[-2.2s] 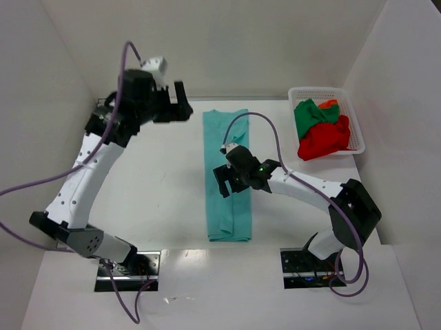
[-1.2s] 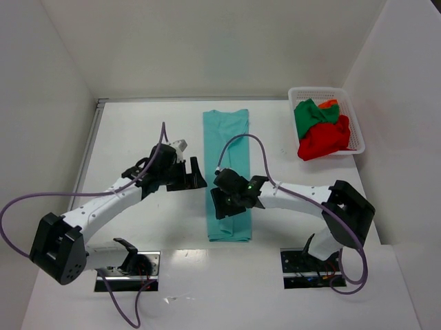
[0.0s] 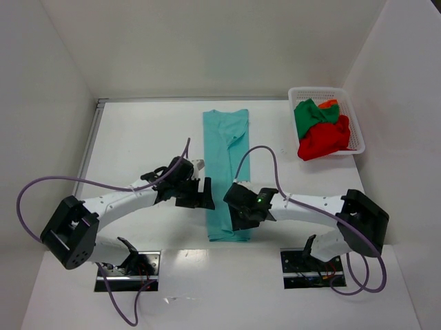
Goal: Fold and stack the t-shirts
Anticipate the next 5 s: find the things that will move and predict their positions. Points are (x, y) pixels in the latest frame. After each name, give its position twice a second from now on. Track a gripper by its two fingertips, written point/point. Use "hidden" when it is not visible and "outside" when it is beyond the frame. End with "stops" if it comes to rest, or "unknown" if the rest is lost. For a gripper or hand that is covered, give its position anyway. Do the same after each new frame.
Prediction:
robot's left gripper: (195, 206)/(214, 207) (199, 210)/(213, 211) (199, 213)/(212, 212) (204, 215)/(210, 215) (207, 215)/(208, 215) (207, 216)/(207, 216) (203, 212)/(210, 211) (200, 216)/(209, 216) (206, 225)/(214, 225) (205, 226)/(215, 226) (208, 225)/(220, 225)
robot's right gripper: (233, 229)/(244, 227) (224, 224)/(238, 222) (220, 229)/(231, 227) (224, 228)/(229, 228) (228, 225)/(231, 225) (237, 232)/(243, 232) (236, 229)/(243, 229) (228, 220)/(233, 220) (234, 226)/(234, 226) (236, 227)/(236, 227) (235, 224)/(238, 224)

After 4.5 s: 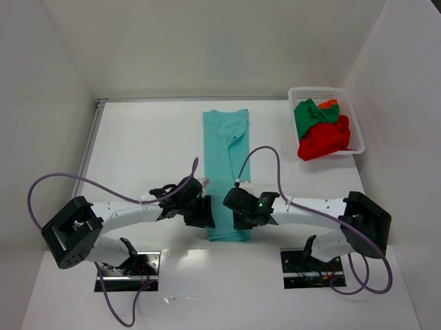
robot's left gripper: (205, 226)/(215, 226) (208, 225)/(220, 225) (210, 230)/(223, 231) (216, 229)/(222, 229) (219, 230)/(219, 230) (212, 228)/(227, 229) (214, 228)/(224, 228) (220, 228)/(220, 228) (212, 230)/(212, 230) (201, 231)/(211, 231) (190, 223)/(207, 221)
robot's right gripper: (236, 227)/(236, 227) (235, 224)/(238, 224) (239, 226)/(242, 226) (241, 227)/(244, 227) (244, 226)/(247, 226) (244, 227)/(249, 227) (244, 228)/(249, 228) (245, 228)/(250, 228) (245, 228)/(250, 228) (239, 227)/(251, 228) (231, 227)/(242, 227)

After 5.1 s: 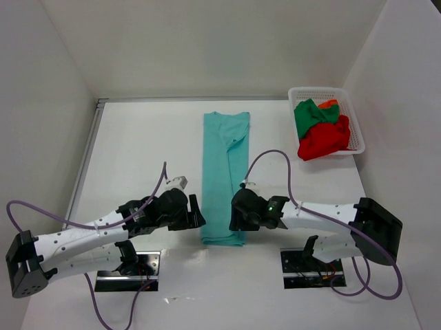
robot's left gripper: (188, 223)/(205, 221) (186, 224)/(203, 222) (187, 224)/(204, 221) (186, 224)/(203, 221) (185, 226)/(205, 224) (190, 226)/(211, 226) (193, 227)/(213, 227) (191, 232)/(211, 232) (193, 235)/(209, 235) (197, 236)/(206, 236) (204, 235)/(204, 235)
robot's right gripper: (230, 227)/(241, 228) (232, 227)/(232, 227) (223, 223)/(224, 223) (231, 233)/(234, 233) (229, 231)/(246, 233) (235, 231)/(252, 234) (238, 235)/(256, 238) (241, 237)/(251, 239) (243, 239)/(246, 239) stops

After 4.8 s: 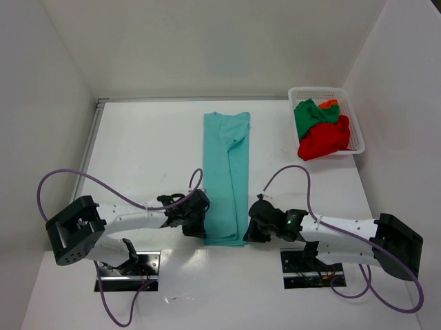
teal t-shirt: (225, 179) (225, 167) (224, 157) (225, 152) (225, 150) (226, 148) (226, 148) (226, 148) (226, 148) (225, 146) (225, 145)
robot's left gripper: (204, 236)/(204, 236) (207, 219)/(207, 219) (201, 182)/(201, 182) (203, 163)/(203, 163) (205, 158)/(205, 158) (204, 157)/(209, 156) (190, 143)/(202, 141) (206, 175)/(206, 175) (210, 179)/(210, 179) stops
robot's right gripper: (244, 239)/(244, 239) (242, 219)/(242, 219) (243, 185)/(243, 185) (243, 161)/(243, 161) (243, 154)/(243, 154) (243, 153)/(246, 154) (240, 140)/(246, 142) (230, 167)/(230, 167) (229, 174)/(229, 174) (228, 164)/(228, 164) (229, 151)/(229, 151)

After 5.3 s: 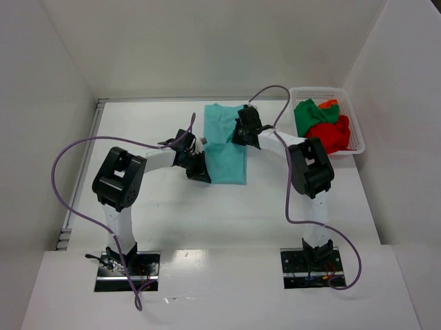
robot's left gripper: (211, 181)/(211, 181) (207, 166)/(209, 165) (206, 146)/(206, 146) (209, 148)/(209, 148) (207, 148)/(209, 147) (192, 147)/(203, 144) (190, 180)/(201, 176) (192, 180)/(202, 177) (196, 178)/(206, 175) (199, 178)/(209, 175) (206, 181)/(209, 180)
robot's right gripper: (233, 140)/(233, 140) (245, 132)/(248, 134) (244, 146)/(244, 146) (241, 151)/(241, 151) (242, 151)/(242, 151) (240, 150)/(255, 154) (237, 175)/(254, 180) (240, 177)/(248, 180) (241, 182)/(244, 183) (244, 181)/(244, 181) (245, 182)/(245, 182)

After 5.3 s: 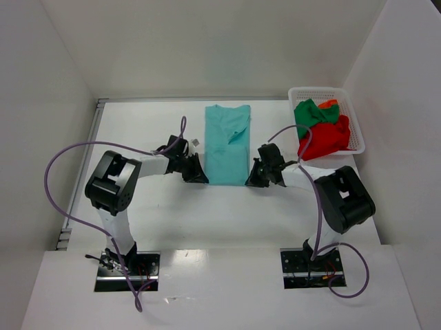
teal t-shirt: (227, 146) (223, 158) (220, 164) (219, 159) (217, 151) (215, 143) (212, 139) (210, 151) (212, 168) (214, 166) (212, 156)
robot's left gripper: (208, 182)/(208, 182) (208, 198)/(208, 198) (206, 197)/(206, 197) (203, 181)/(203, 181) (203, 162)/(203, 162) (200, 151)/(200, 151) (197, 148)/(197, 148) (192, 175)/(192, 175) (189, 172)/(189, 172) (189, 152)/(189, 152) (186, 147)/(186, 147)
robot's right gripper: (246, 183)/(246, 183) (244, 189)/(244, 189) (251, 191)/(251, 191) (244, 168)/(244, 168) (239, 146)/(239, 146) (233, 131)/(233, 131) (233, 130)/(233, 130) (233, 160)/(233, 160) (228, 150)/(228, 150) (226, 135)/(226, 135) (222, 132)/(222, 132)

